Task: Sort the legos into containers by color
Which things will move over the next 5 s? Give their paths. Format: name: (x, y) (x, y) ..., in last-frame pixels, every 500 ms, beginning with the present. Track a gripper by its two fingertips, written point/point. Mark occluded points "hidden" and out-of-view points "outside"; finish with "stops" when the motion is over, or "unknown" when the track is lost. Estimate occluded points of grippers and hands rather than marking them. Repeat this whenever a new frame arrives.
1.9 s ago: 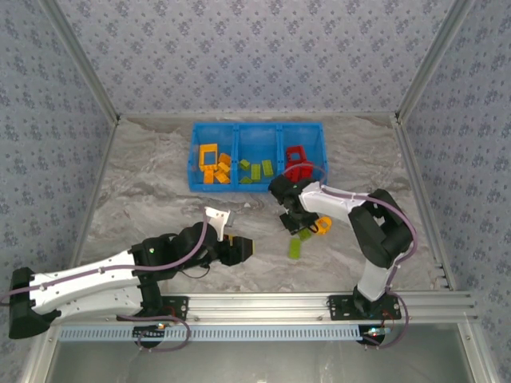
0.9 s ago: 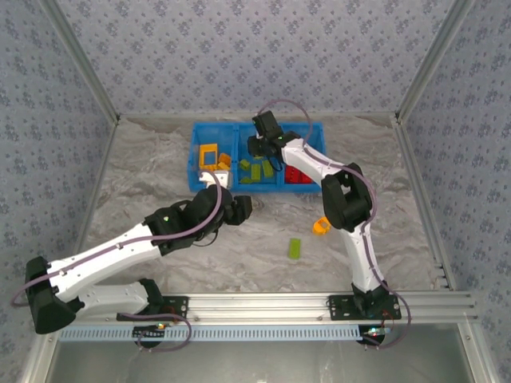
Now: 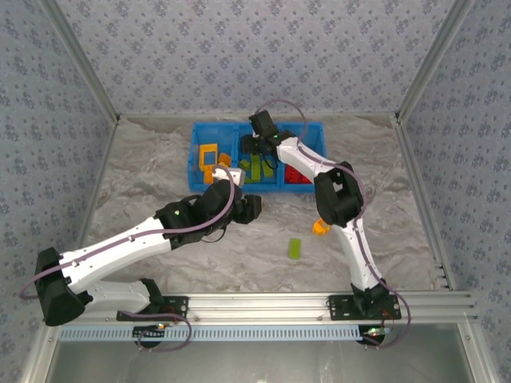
orange rounded lego piece: (322, 226) (322, 226) hidden (319, 227) (317, 228) hidden hidden (221, 143) (223, 142) (225, 146) (225, 148)
robot's left gripper: (239, 199)/(257, 200) (264, 205)/(280, 209) (307, 217)/(321, 226) (315, 218)/(329, 229) (316, 221)/(326, 229) (281, 193)/(293, 198) (209, 168)/(222, 168) (211, 145)/(222, 142) (220, 137)/(229, 134) (218, 141)/(229, 136) (211, 133)/(225, 128)
robot's right gripper: (245, 145)/(259, 144) (298, 150)/(315, 152) (330, 207)/(350, 205) (332, 215)/(352, 211) (331, 216)/(352, 213) (308, 218)/(328, 212) (233, 231)/(252, 215) (213, 205)/(235, 189) (198, 193)/(220, 179) (212, 184)/(236, 173) (264, 205)/(288, 202)

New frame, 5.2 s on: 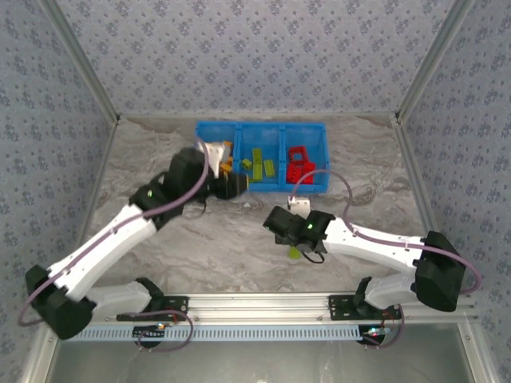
green lego brick: (295, 248) (295, 248) (295, 248) (287, 235) (260, 182) (252, 170) stops
robot's left gripper: (231, 176)/(245, 178) (225, 247)/(238, 254) (225, 247)/(239, 255) (218, 240)/(233, 247) (204, 206)/(223, 210) (209, 206)/(229, 210) (208, 206)/(228, 210) (189, 203)/(211, 201) (143, 204)/(175, 194) (129, 216)/(158, 210) (139, 189)/(165, 183)
robot's right gripper: (284, 230)/(307, 230) (288, 245)/(310, 249) (287, 249)/(301, 251) (289, 242)/(297, 243) (253, 174)/(261, 176) (248, 171)/(258, 173) (248, 166)/(263, 168) (299, 174)/(330, 178) (354, 196)/(386, 207) (357, 200)/(385, 209) (346, 188)/(374, 192)

